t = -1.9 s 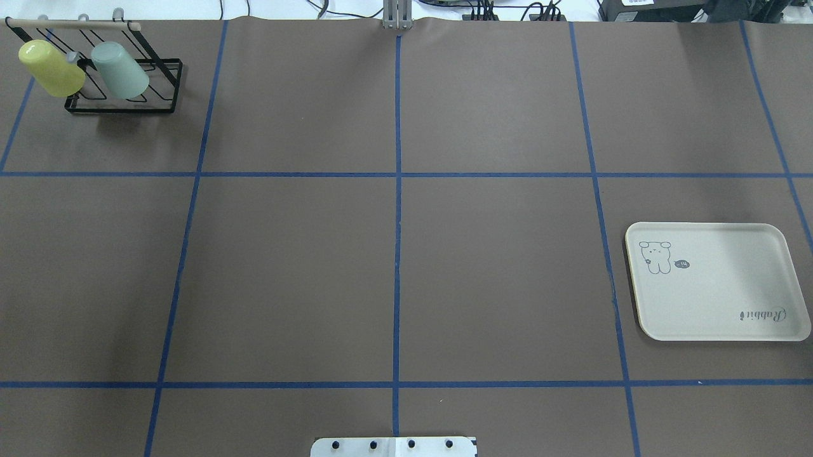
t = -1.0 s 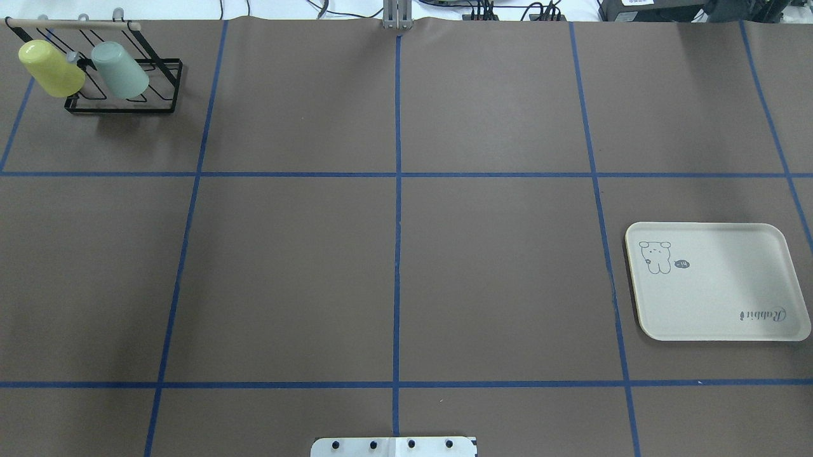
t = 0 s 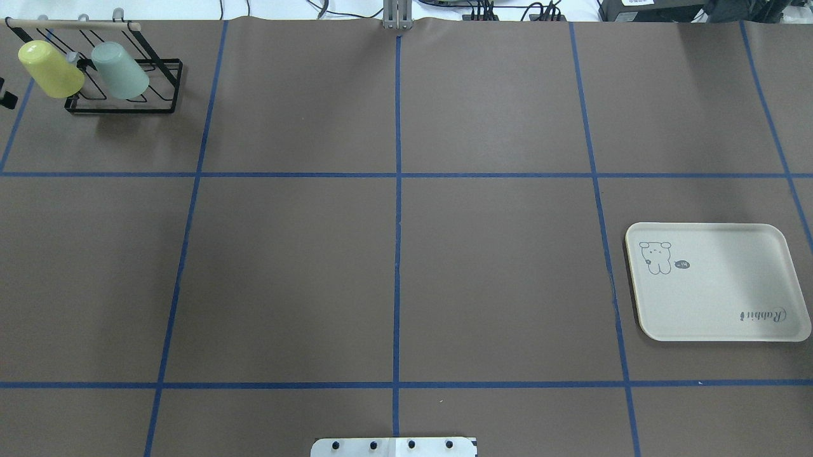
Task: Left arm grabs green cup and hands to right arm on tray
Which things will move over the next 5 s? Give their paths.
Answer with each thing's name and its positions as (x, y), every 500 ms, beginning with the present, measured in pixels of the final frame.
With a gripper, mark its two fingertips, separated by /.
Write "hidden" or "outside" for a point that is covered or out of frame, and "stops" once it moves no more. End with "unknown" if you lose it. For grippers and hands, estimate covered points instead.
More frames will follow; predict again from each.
pale green cup: (119, 70) (119, 70) (119, 70) (119, 70) (119, 70) (119, 70) (118, 68) (113, 60) (108, 52) (88, 49) (75, 56)
robot's left gripper: outside/(12, 105) (50, 65)/(99, 67) (77, 62)/(125, 67) (80, 66)/(128, 69) (84, 60)/(132, 65) (82, 62)/(131, 67) (90, 63)/(136, 68) (97, 67)/(138, 72) (91, 56)/(125, 59) (60, 45)/(97, 48) (43, 49)/(85, 51)

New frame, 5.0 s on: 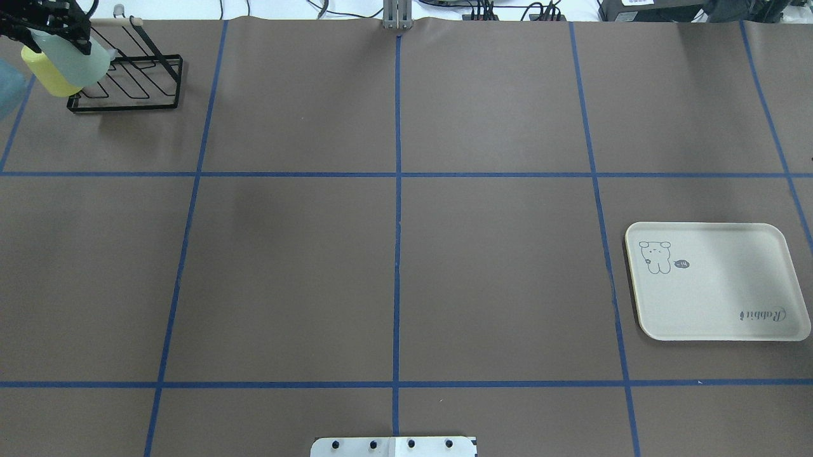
pale green cup: (74, 57) (176, 81) (315, 122) (400, 128) (425, 97) (385, 112) (381, 123) (382, 123) (381, 124) (386, 130) (394, 136)
robot's left gripper: (46, 49)/(89, 50) (155, 85)/(194, 70) (300, 138)/(333, 107) (387, 148)/(408, 105) (418, 121)/(423, 66) (376, 145)/(370, 90) (381, 157)/(371, 99) (380, 159)/(366, 100) (379, 160)/(365, 100) (382, 167)/(369, 107) (393, 172)/(379, 112)
robot's right gripper: outside (772, 164)/(808, 153) (717, 166)/(743, 149) (636, 160)/(662, 154) (568, 156)/(597, 165) (501, 119)/(535, 146) (464, 114)/(496, 155) (453, 125)/(480, 172) (437, 136)/(461, 186) (434, 130)/(457, 180) (433, 130)/(455, 179)

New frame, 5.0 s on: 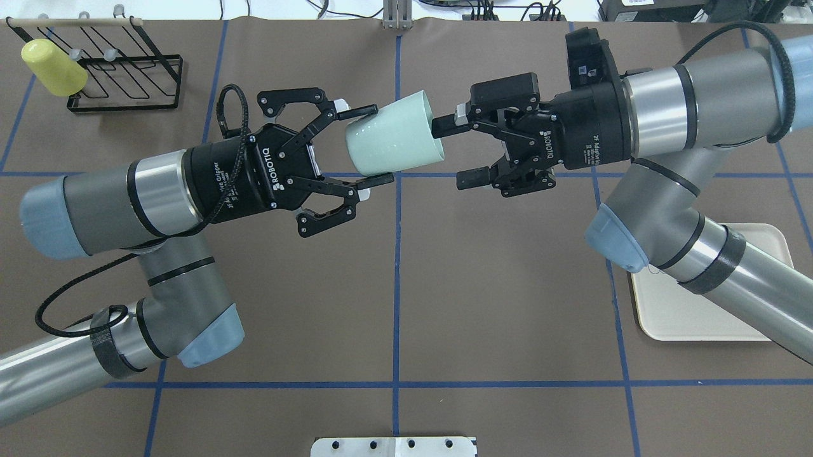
pale green cup: (395, 136) (417, 136) (424, 136) (423, 139) (456, 122) (527, 108) (602, 135) (657, 176) (707, 217) (718, 249) (727, 259)
robot's left gripper: (395, 172)/(380, 111) (419, 172)/(404, 110) (422, 175)/(407, 114) (405, 191)/(382, 105) (369, 199)/(345, 113) (369, 178)/(360, 106) (350, 157)/(366, 94) (307, 161)/(342, 110) (303, 164)/(340, 115) (307, 167)/(344, 119) (309, 168)/(346, 119)
robot's right gripper: (433, 130)/(455, 179) (424, 137)/(445, 185) (416, 152)/(430, 186) (424, 168)/(425, 171) (447, 148)/(447, 151) (526, 125)/(527, 128) (610, 148)/(611, 150) (660, 188)/(661, 189) (714, 234)/(716, 235) (726, 259)/(728, 260) (733, 271)/(735, 271)

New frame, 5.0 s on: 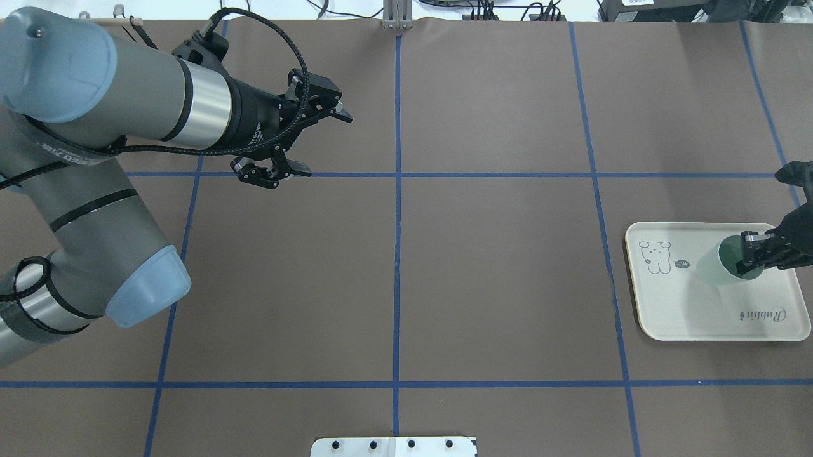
robot's left gripper: (309, 168)/(346, 120) (313, 175)/(350, 128) (298, 171)/(338, 128) (220, 171)/(274, 144) (51, 184)/(115, 186) outside outside outside outside outside outside
robot's right gripper: (734, 271)/(737, 271) (742, 272)/(746, 272) (740, 262)/(764, 267) (777, 219)/outside outside outside outside outside outside outside outside

